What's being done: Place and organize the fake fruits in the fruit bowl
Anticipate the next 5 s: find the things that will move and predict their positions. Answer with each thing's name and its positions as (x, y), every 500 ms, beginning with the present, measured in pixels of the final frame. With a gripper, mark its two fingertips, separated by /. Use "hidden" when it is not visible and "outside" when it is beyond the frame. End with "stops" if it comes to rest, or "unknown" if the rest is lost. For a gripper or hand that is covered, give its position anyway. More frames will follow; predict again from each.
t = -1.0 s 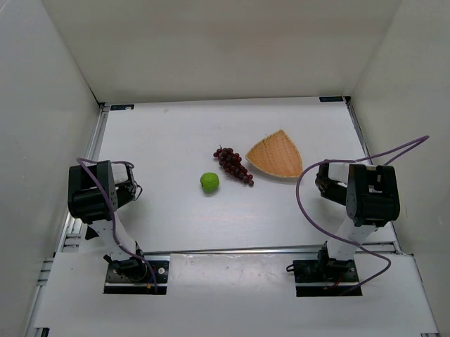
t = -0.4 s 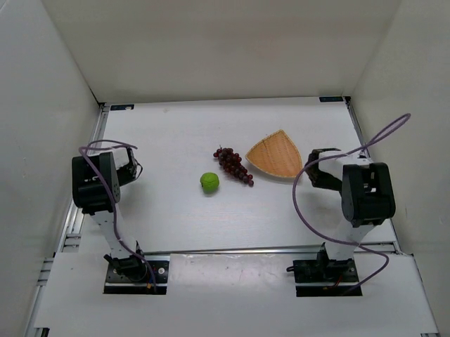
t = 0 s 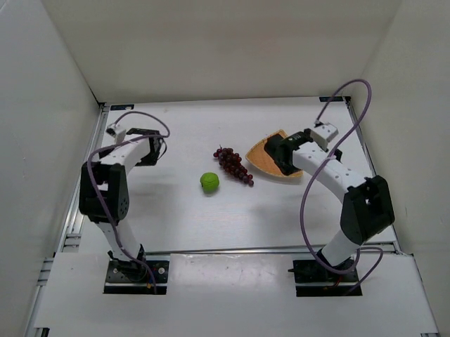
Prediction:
green round fruit: (210, 182) (210, 182) (210, 182) (210, 182) (215, 181) (271, 150) (280, 152) stops
dark red grape bunch: (233, 165) (233, 165) (233, 165) (233, 165) (233, 165) (233, 165) hidden hidden hidden (223, 159) (223, 127)
robot's left gripper: (93, 177)/(107, 167) (141, 130)/(166, 144) (130, 153)/(155, 165) (130, 170)/(154, 180) (131, 170)/(154, 181) (181, 145)/(195, 164) (231, 156)/(226, 179) (238, 157)/(230, 176) (235, 164)/(235, 165) (218, 158)/(218, 161) (223, 121)/(225, 125)
robot's right gripper: (323, 150)/(343, 165) (286, 146)/(314, 146) (215, 171)/(232, 158) (199, 183)/(218, 174) (205, 185)/(219, 178) (264, 149)/(280, 152) (277, 148)/(299, 154) (299, 147)/(321, 157) (304, 147)/(326, 157) stops

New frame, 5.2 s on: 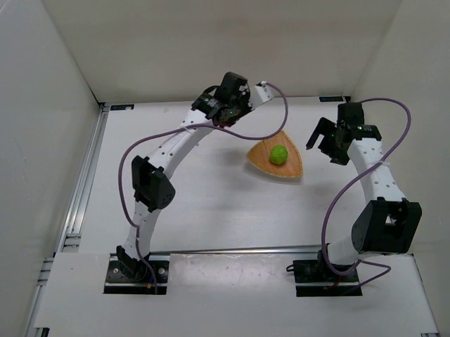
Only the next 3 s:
dark red grape bunch: (224, 118) hidden hidden (270, 144) stops
robot's left gripper: (238, 110)/(240, 114) (272, 130)/(274, 134) (269, 141)/(277, 159) (264, 133)/(274, 154) (179, 122)/(199, 140) (107, 183)/(134, 189) (105, 192)/(132, 195)
robot's right gripper: (309, 148)/(331, 160) (318, 145)/(340, 159) (319, 146)/(341, 160) (318, 145)/(340, 158) (311, 152)/(332, 165) (308, 167)/(329, 180) (308, 165)/(328, 179)

